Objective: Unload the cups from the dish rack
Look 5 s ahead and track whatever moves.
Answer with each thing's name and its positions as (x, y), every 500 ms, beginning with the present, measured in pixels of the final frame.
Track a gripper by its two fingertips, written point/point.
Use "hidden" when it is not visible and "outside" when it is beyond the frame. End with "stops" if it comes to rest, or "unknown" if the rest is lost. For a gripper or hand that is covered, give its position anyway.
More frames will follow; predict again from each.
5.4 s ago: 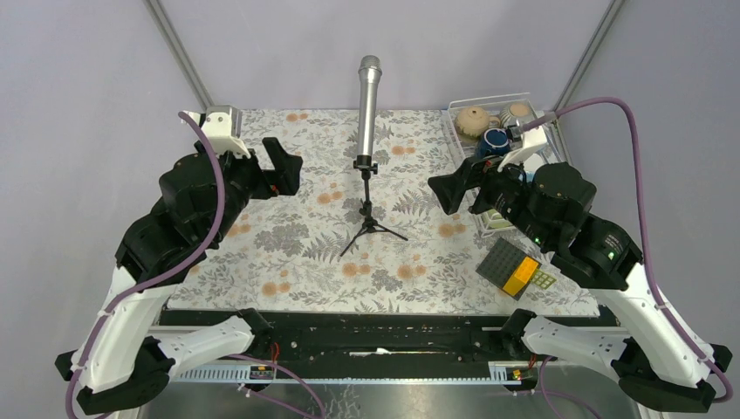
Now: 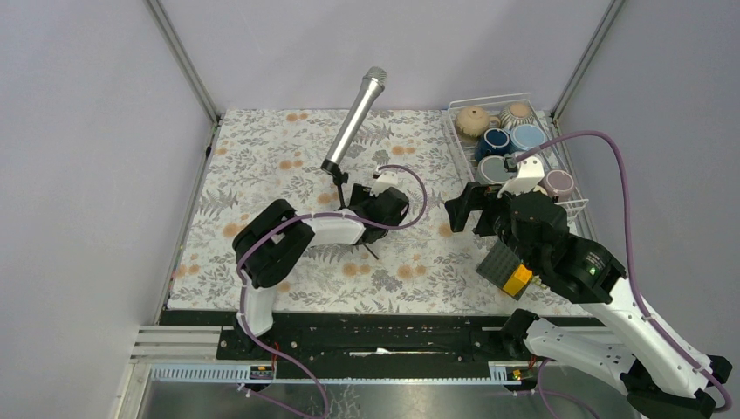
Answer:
silver microphone on tripod: (348, 156) (340, 157) (332, 158) (325, 159) (317, 160) (309, 161) (301, 162) (293, 163) (286, 164) (278, 165) (270, 166)
robot's left gripper: (357, 207)/(386, 212) (342, 214)/(372, 218) (340, 211)/(369, 217) (368, 216)/(398, 225) (346, 231)/(378, 236) (342, 237)/(375, 238) (338, 239)/(370, 237) (323, 238)/(354, 233) (314, 236)/(344, 228) (306, 235)/(335, 224) (292, 238)/(319, 223)
robot's right gripper: (446, 202)/(483, 199) (441, 202)/(478, 198) (440, 203)/(476, 199) (440, 203)/(477, 198) (432, 206)/(468, 200) (426, 209)/(462, 201) (425, 208)/(461, 201) (422, 208)/(458, 200) (417, 208)/(453, 200) stops

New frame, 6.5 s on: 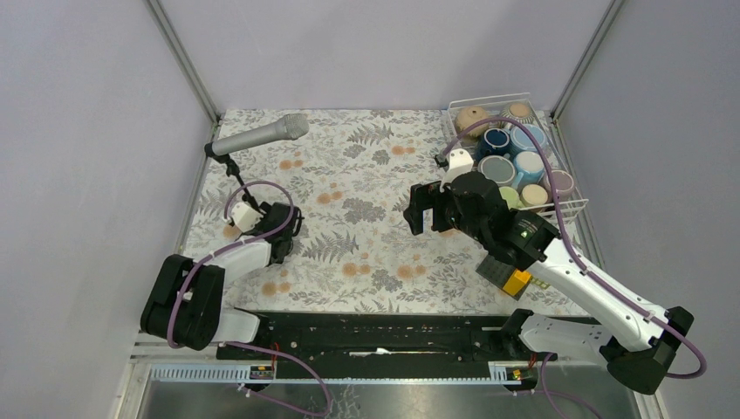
silver microphone on tripod: (247, 169) (246, 169) (245, 169) (241, 172) (237, 175) (233, 178) (229, 181) (225, 184) stops
robot's left gripper: (258, 249)/(276, 223) (251, 250)/(266, 222) (280, 250)/(304, 229) (301, 214)/(329, 201) (288, 208)/(315, 194) (279, 210)/(305, 194) (267, 215)/(293, 198) (260, 218)/(285, 199) (291, 207)/(320, 195) (349, 206)/(380, 208) (358, 216)/(389, 223)
robot's right gripper: (404, 213)/(438, 202) (403, 215)/(436, 204) (404, 217)/(437, 206) (406, 217)/(438, 206) (406, 217)/(438, 206) (405, 218)/(438, 207) (404, 218)/(436, 207) (404, 219)/(436, 208) (409, 216)/(443, 207) (449, 194)/(485, 200) (481, 183)/(516, 196)

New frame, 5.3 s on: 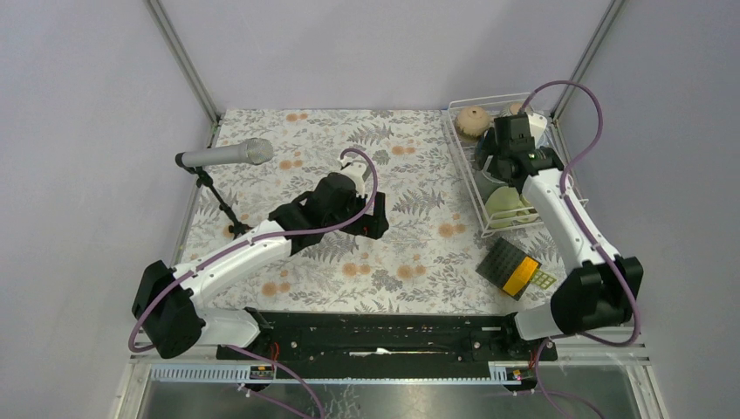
dark blue mug: (493, 145) (493, 145) (493, 145) (493, 145) (493, 145) (493, 145) (493, 145) (493, 144) (496, 139) (494, 136) (479, 138)
robot's left gripper: (357, 218)/(388, 226) (357, 217)/(387, 226) (357, 217)/(387, 226) (357, 217)/(387, 226) (358, 218)/(388, 226) (358, 218)/(388, 227) (358, 218)/(388, 227) (358, 218)/(388, 226) (368, 212)/(398, 216) (379, 203)/(408, 201) (387, 204)/(412, 197)
robot's right gripper: (485, 165)/(519, 178) (478, 143)/(509, 153) (479, 148)/(495, 151) (480, 153)/(492, 155) (485, 155)/(490, 155) (488, 154)/(491, 154) (490, 152)/(493, 153) (492, 149)/(495, 150) (496, 141)/(499, 142) (500, 137)/(504, 138) (472, 140)/(476, 141)

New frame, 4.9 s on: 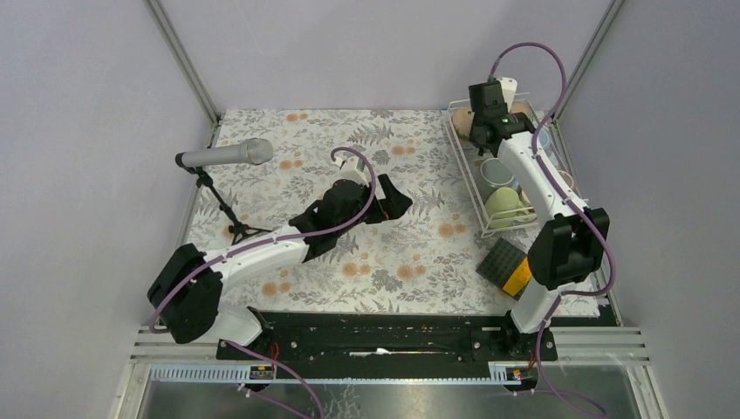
dark blue mug: (486, 134) (459, 148) (436, 164) (426, 171) (417, 174) (409, 174) (407, 182) (403, 194) (378, 192) (343, 190) (336, 186)
robot's left gripper: (384, 205)/(411, 200) (388, 197)/(407, 186) (400, 197)/(404, 180) (410, 184)/(408, 170) (410, 178)/(407, 169) (398, 163)/(398, 163) (404, 172)/(404, 172) (413, 184)/(413, 183) (383, 187)/(384, 187) (357, 182)/(358, 182) (348, 178)/(349, 178)
robot's right gripper: (484, 138)/(488, 139) (463, 150)/(467, 151) (442, 175)/(445, 176) (432, 178)/(435, 179) (421, 184)/(424, 186) (414, 179)/(416, 181) (409, 176)/(429, 191) (433, 182)/(461, 195) (436, 173)/(465, 185) (432, 174)/(461, 186) (429, 174)/(458, 185)

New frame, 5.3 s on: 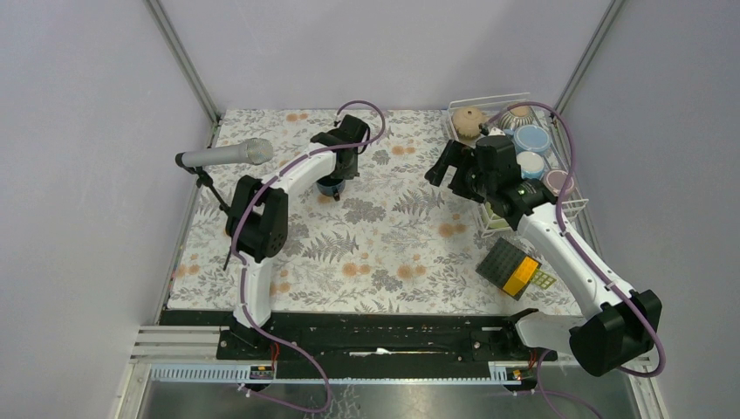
dark blue mug: (331, 183) (317, 188) (310, 189) (311, 188) stops
robot's left gripper: (343, 177)/(344, 177) (327, 183)/(328, 183) (318, 180)/(330, 179) (312, 178)/(341, 175) (327, 180)/(359, 179) (346, 197)/(378, 200) (362, 224)/(393, 233) stops
robot's right gripper: (427, 175)/(456, 186) (422, 176)/(451, 186) (421, 176)/(450, 186) (420, 176)/(449, 187) (421, 176)/(450, 186) (436, 159)/(468, 169) (476, 143)/(506, 159) (488, 129)/(515, 146) (494, 125)/(506, 140) (497, 125)/(505, 139) (500, 126)/(507, 139)

